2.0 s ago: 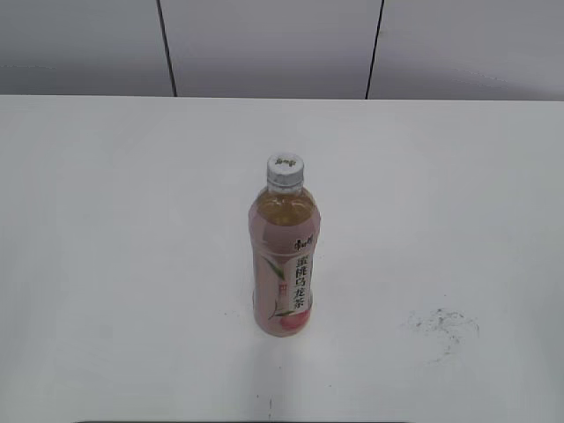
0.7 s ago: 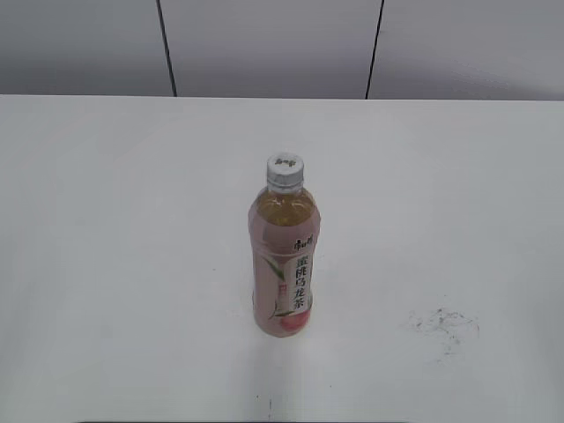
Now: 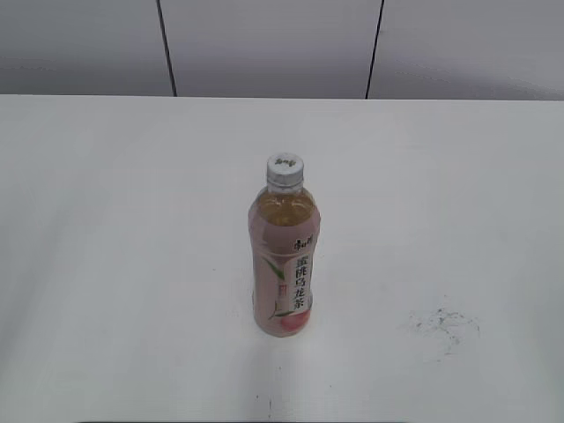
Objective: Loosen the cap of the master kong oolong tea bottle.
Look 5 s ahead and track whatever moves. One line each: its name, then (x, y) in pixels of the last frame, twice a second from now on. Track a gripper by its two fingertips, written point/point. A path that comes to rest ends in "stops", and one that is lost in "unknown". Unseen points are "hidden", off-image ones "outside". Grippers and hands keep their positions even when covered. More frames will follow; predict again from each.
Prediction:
pink oolong tea bottle: (284, 252) (284, 252) (284, 252) (284, 252) (284, 251) (284, 249) (313, 231) (353, 253) (367, 269) stops
white bottle cap: (285, 169) (285, 169) (285, 169) (285, 169) (285, 168) (285, 165) (312, 149) (359, 172) (376, 189) (375, 186) (380, 191)
robot's left gripper: outside outside (104, 235)/(129, 254) (210, 275)/(224, 308) (264, 244)/(279, 283) (296, 235)/(312, 271) (309, 227)/(324, 254) (385, 233)/(400, 267) (381, 253)/(396, 286) stops
robot's right gripper: outside outside outside outside outside outside outside outside outside outside (428, 138)/(465, 128)

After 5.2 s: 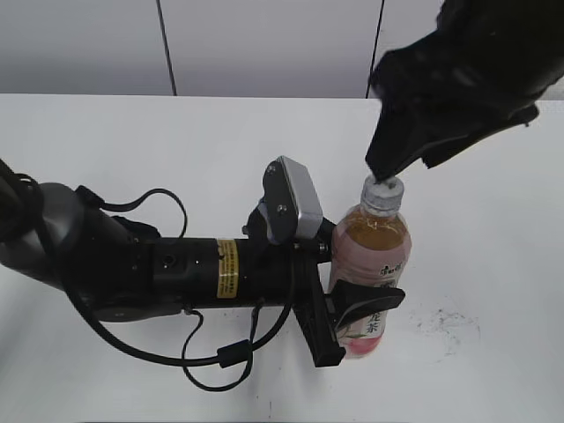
robot's left gripper: (380, 259)/(394, 293) (380, 259)/(394, 292) (380, 259)/(394, 292) (382, 247)/(397, 279) (382, 250)/(397, 282) (379, 257)/(394, 290) stops
robot's right gripper: (385, 164)/(424, 153) (374, 187)/(416, 179) (365, 203)/(397, 198) (376, 182)/(386, 162) (382, 188)/(376, 158) (340, 165)/(380, 140) (350, 167)/(403, 165) (368, 186)/(393, 178) (380, 197)/(371, 171) (343, 141)/(389, 122) (353, 187)/(404, 182)

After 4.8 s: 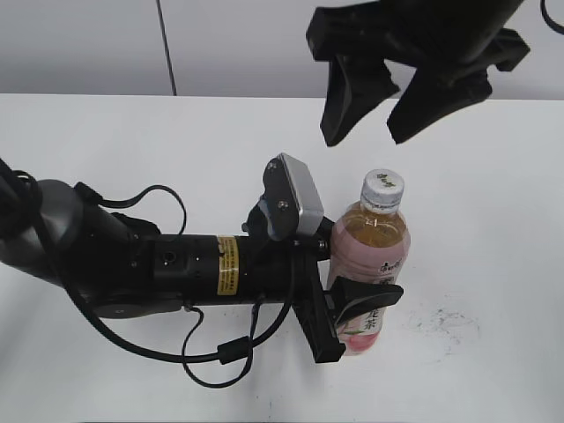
robot's right gripper: (338, 135)/(392, 133) (372, 199)/(395, 187) (396, 205)/(380, 178) (341, 171)/(353, 123) (341, 127)/(400, 126) (351, 174)/(403, 171) (366, 174)/(392, 172) (367, 183)/(379, 166) (371, 188)/(363, 162) (335, 148)/(377, 126) (351, 178)/(412, 176)

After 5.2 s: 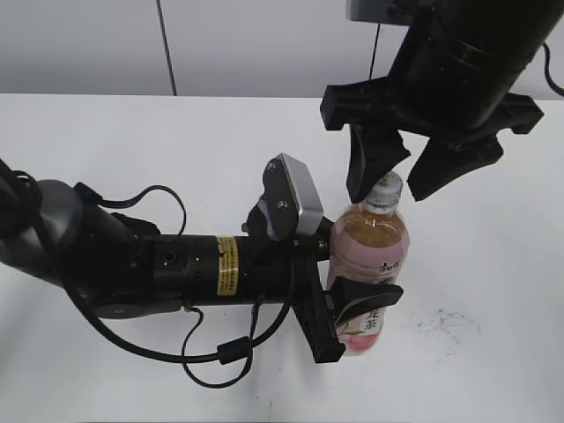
white bottle cap: (382, 188) (382, 188) (382, 188) (382, 187) (382, 186) (382, 185) (381, 184) (418, 213) (467, 252) (515, 291) (500, 301)
robot's right gripper: (359, 191)/(411, 189) (381, 201)/(385, 178) (391, 214)/(372, 168) (330, 115)/(385, 104) (354, 183)/(408, 179) (374, 194)/(387, 176) (391, 197)/(375, 171) (367, 159)/(353, 131) (463, 149)/(488, 137) (500, 292)/(526, 287) (459, 317)/(482, 314)

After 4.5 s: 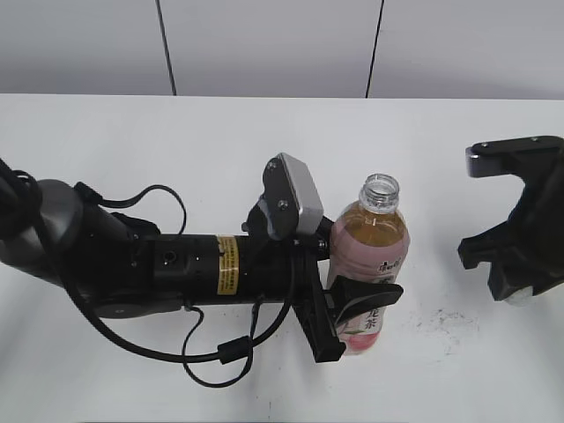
white bottle cap: (517, 293) (499, 301) (481, 310) (463, 319) stops
robot's left gripper: (379, 257)/(394, 290) (379, 257)/(394, 290) (379, 257)/(394, 290) (379, 260)/(396, 305) (354, 251)/(369, 292) (345, 267)/(355, 309) (308, 231)/(316, 272) (201, 170)/(220, 186) (80, 183)/(109, 181) (27, 150)/(56, 147) outside
robot's right gripper: (499, 293)/(525, 289) (458, 318)/(482, 315) (446, 323)/(490, 315) (448, 321)/(495, 313) (451, 319)/(498, 310) (452, 318)/(499, 309) (453, 319)/(500, 310) (455, 325)/(502, 316) (454, 326)/(503, 319) (485, 298)/(537, 288) outside

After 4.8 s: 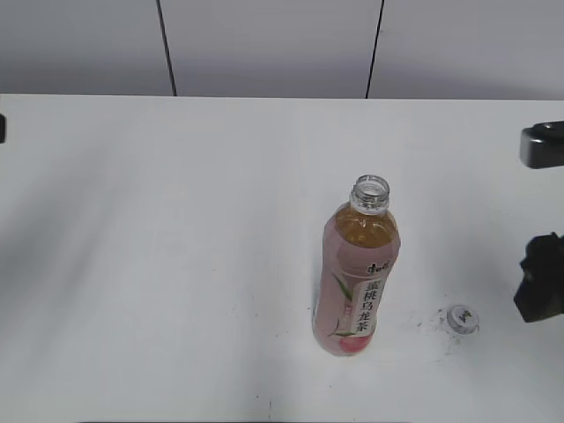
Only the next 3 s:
robot's right gripper: (529, 312)/outside outside outside stops

